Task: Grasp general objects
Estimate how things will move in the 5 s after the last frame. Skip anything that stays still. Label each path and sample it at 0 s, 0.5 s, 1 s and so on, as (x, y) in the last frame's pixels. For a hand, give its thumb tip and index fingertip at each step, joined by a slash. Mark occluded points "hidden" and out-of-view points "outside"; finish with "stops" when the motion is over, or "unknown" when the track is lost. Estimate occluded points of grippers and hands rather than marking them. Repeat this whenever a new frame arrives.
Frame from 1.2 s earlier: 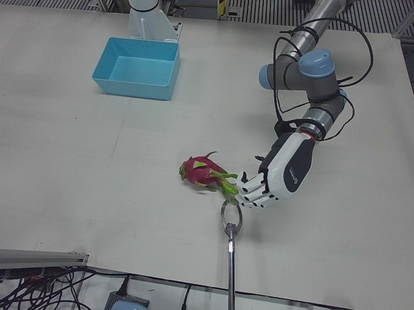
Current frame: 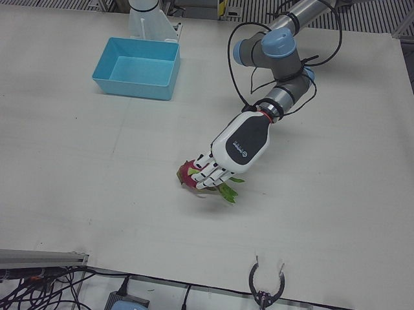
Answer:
pink dragon fruit with green leaves: (204, 178) (204, 178) (204, 178) (204, 178) (204, 178) (204, 178) (206, 176) (210, 173) (212, 169) (181, 150) (150, 131)
white five-fingered robot hand: (213, 157)/(195, 164) (205, 159)/(186, 171) (197, 161)/(176, 179) (196, 161)/(176, 181) (195, 161)/(177, 182) (194, 161)/(178, 183) (195, 162)/(180, 183) (196, 162)/(181, 181) (194, 161)/(181, 178) (164, 139)/(149, 156) (133, 118)/(117, 134)

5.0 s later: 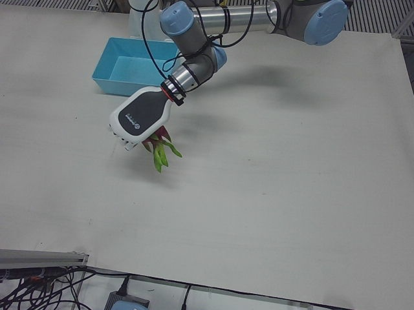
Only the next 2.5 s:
pink dragon fruit with green leaves: (148, 130) (129, 100) (110, 71) (91, 41) (106, 34) (122, 29)
white five-fingered robot hand: (131, 117)/(116, 132) (118, 86)/(100, 96) (105, 55)/(84, 60) (92, 24)/(69, 23) (109, 19)/(86, 16) (127, 15)/(104, 9)

